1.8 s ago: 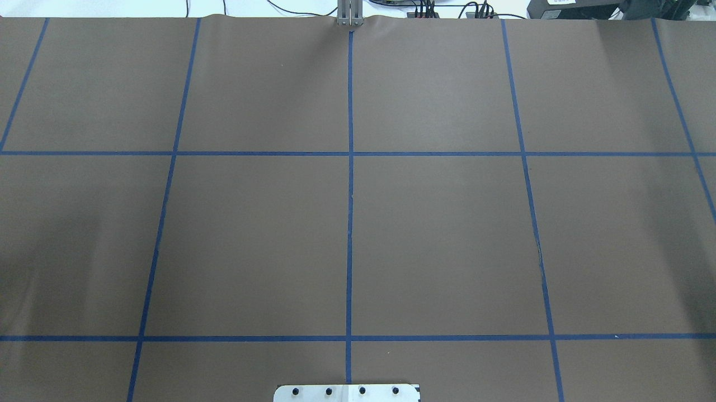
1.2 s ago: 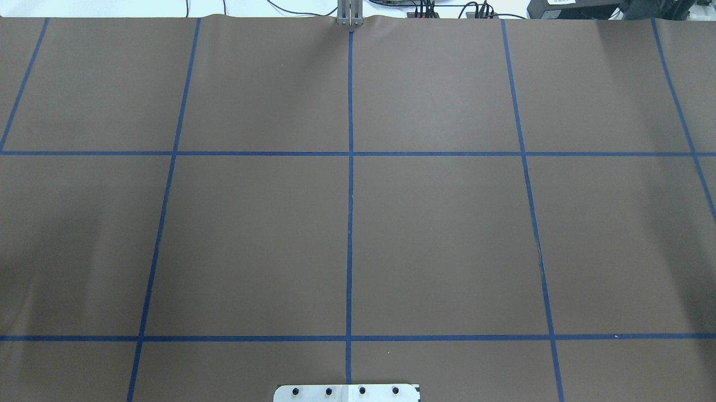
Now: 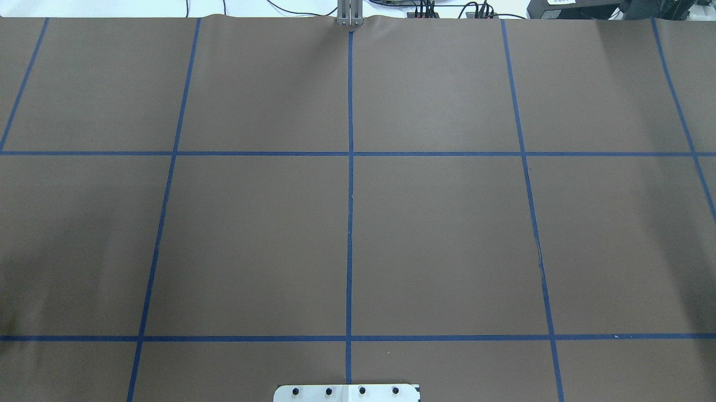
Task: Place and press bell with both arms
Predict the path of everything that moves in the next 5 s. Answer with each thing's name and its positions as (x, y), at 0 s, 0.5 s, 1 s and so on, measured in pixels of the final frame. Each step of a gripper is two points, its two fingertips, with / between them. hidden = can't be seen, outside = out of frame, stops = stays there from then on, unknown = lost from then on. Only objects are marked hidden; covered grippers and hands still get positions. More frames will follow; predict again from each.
blue call bell: hidden hidden (38, 303) (158, 237) (264, 206) (322, 206) (347, 214) (350, 221) stops
robot's left gripper: outside outside (23, 299)/(49, 309) (141, 234)/(170, 239) (250, 202)/(280, 204) (313, 204)/(342, 202) (333, 214)/(361, 211) (336, 221)/(364, 218) (336, 222)/(365, 219) (332, 209)/(372, 205) (259, 199)/(302, 192)
robot's right gripper: outside outside outside outside outside outside outside outside outside outside (664, 161)/(701, 158)

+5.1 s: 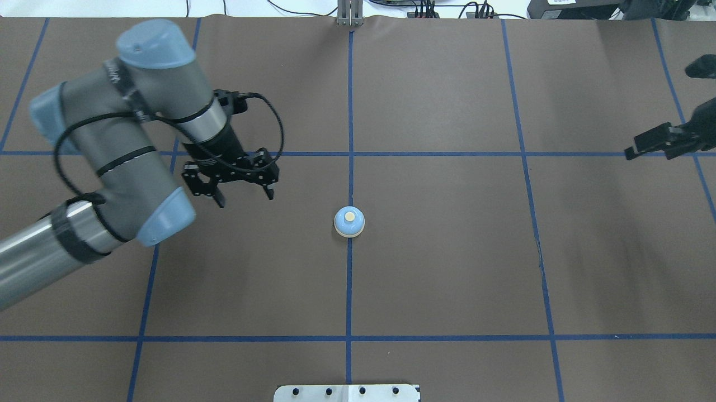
robot's left gripper: (224, 203)/(268, 196) (90, 210)/(134, 209) (18, 216)/(61, 220) (12, 217)/(55, 221) (12, 217)/(55, 221) (14, 216)/(57, 220) (14, 215)/(57, 219) (14, 214)/(57, 218) outside/(41, 207) outside outside
robot's right gripper: (628, 155)/(666, 154) (467, 179)/(496, 182) (364, 206)/(365, 206) (346, 206)/(346, 206) (349, 212)/(349, 212) (350, 215)/(350, 215) (348, 213)/(348, 213) (386, 208)/(386, 208) (463, 195)/(497, 197) (592, 180)/(638, 177) outside

